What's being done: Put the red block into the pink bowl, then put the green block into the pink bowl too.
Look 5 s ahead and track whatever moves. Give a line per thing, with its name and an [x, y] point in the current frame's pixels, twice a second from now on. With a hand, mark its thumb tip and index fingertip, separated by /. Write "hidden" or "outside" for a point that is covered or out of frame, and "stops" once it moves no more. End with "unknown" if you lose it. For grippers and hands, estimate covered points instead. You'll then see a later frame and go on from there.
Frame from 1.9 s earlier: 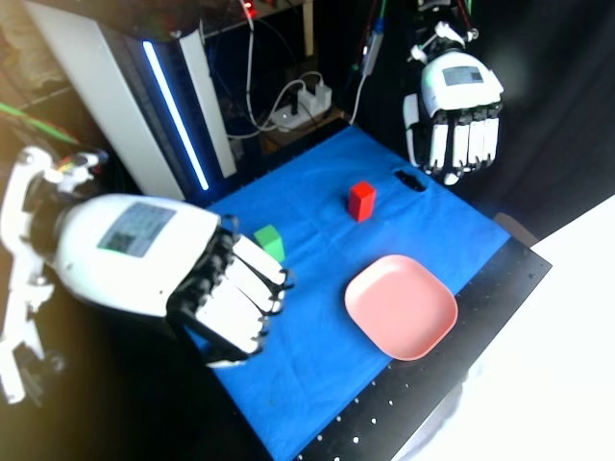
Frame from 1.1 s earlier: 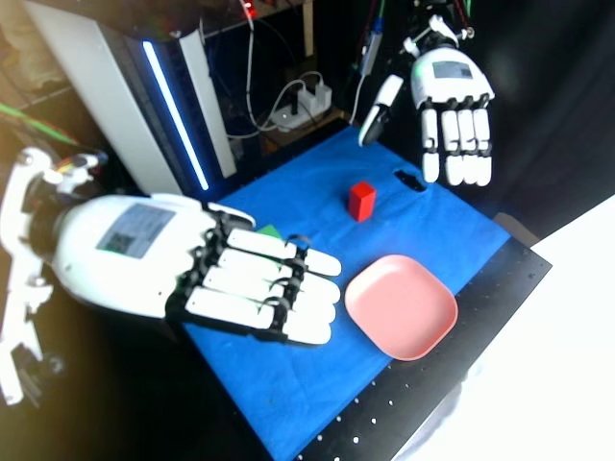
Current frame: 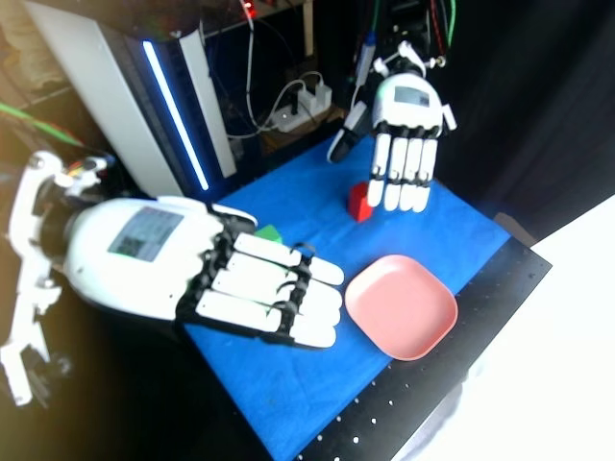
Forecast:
red block: [361, 201] [361, 201] [361, 201] [363, 201] [366, 202] [388, 204] [418, 208] [448, 212] [460, 226] [453, 244] [440, 260]
left robot hand: [256, 226]/[341, 279] [255, 227]/[339, 280] [256, 225]/[340, 280] [257, 224]/[342, 283] [259, 224]/[345, 283] [265, 225]/[351, 279] [276, 219]/[364, 269] [287, 213]/[377, 258] [298, 210]/[389, 253] [309, 206]/[399, 242] [316, 205]/[404, 230]
right robot hand: [331, 159]/[373, 205] [338, 173]/[376, 217] [342, 186]/[376, 227] [348, 195]/[366, 221] [352, 200]/[364, 220] [371, 202]/[384, 219] [398, 206]/[415, 223] [426, 211]/[446, 228] [435, 224]/[456, 242] [427, 242]/[448, 260] [415, 258]/[434, 278]

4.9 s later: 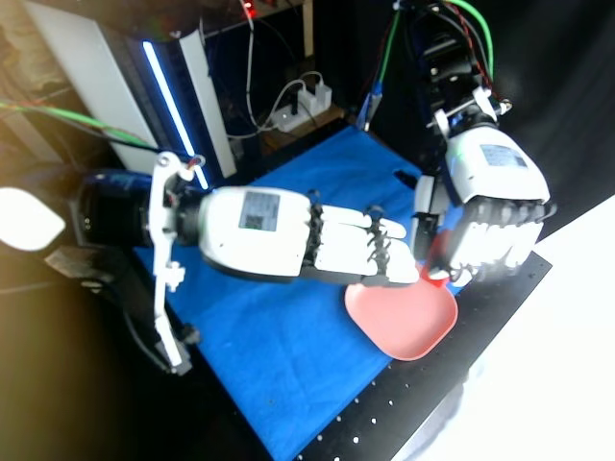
red block: [441, 258] [438, 267] [433, 280] [426, 289] [421, 288] [422, 292] [424, 296] stops
pink bowl: [401, 307] [401, 307] [401, 307] [401, 308] [405, 311] [409, 318] [414, 324] stops
left robot hand: [315, 206]/[404, 232] [319, 201]/[407, 222] [322, 196]/[409, 211] [323, 191]/[410, 205] [323, 190]/[409, 205] [324, 189]/[410, 202] [325, 187]/[411, 200] [308, 189]/[397, 213] [282, 194]/[373, 233] [260, 198]/[346, 239] [254, 201]/[335, 241]
right robot hand: [416, 255]/[435, 276] [412, 266]/[431, 285] [409, 278]/[428, 295] [403, 288]/[422, 304] [397, 291]/[421, 314] [399, 289]/[438, 331] [400, 288]/[455, 348] [423, 248]/[497, 301] [440, 208]/[528, 248] [428, 191]/[512, 223] [427, 189]/[511, 219]

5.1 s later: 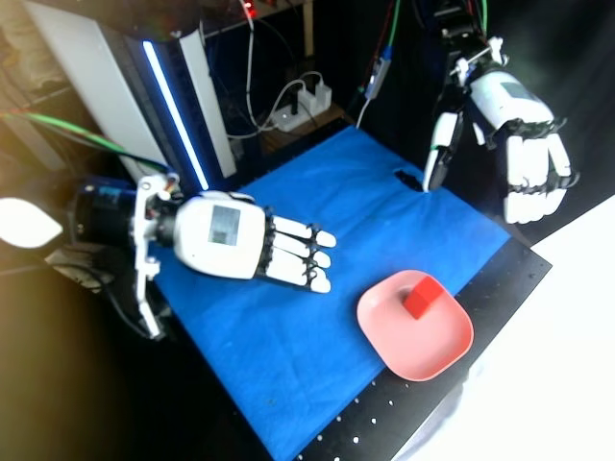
left robot hand: [253, 202]/[333, 242] [256, 213]/[317, 243] [258, 224]/[301, 245] [261, 235]/[284, 246] [272, 244]/[300, 257] [283, 252]/[316, 268] [298, 264]/[330, 280] [313, 283]/[347, 299] [342, 294]/[374, 306] [383, 294]/[414, 306] [394, 307]/[424, 320]
right robot hand: [427, 189]/[511, 220] [426, 192]/[509, 224] [425, 195]/[506, 228] [424, 198]/[504, 231] [415, 199]/[491, 234] [404, 200]/[475, 237] [381, 198]/[441, 236] [365, 191]/[414, 226] [342, 184]/[388, 220] [321, 174]/[359, 205] [308, 165]/[347, 193]

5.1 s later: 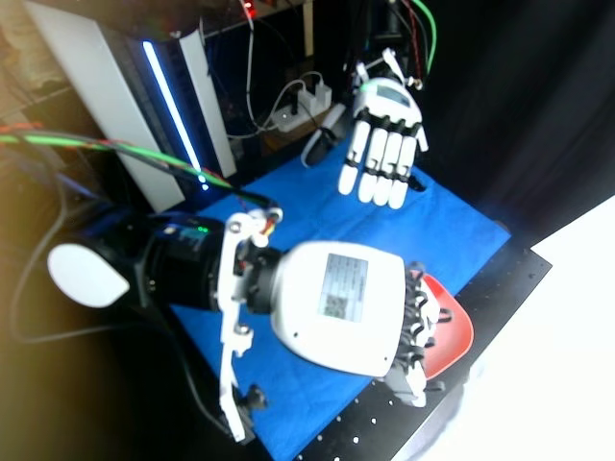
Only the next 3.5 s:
left robot hand: [394, 310]/[424, 324] [396, 316]/[426, 330] [398, 322]/[428, 336] [411, 311]/[441, 325] [406, 318]/[435, 332] [405, 322]/[439, 339] [398, 304]/[442, 328] [394, 293]/[444, 321]
right robot hand: [306, 163]/[345, 191] [305, 155]/[347, 181] [304, 148]/[349, 171] [304, 146]/[352, 167] [305, 147]/[349, 165] [305, 146]/[351, 162] [309, 153]/[360, 176] [311, 158]/[366, 183]

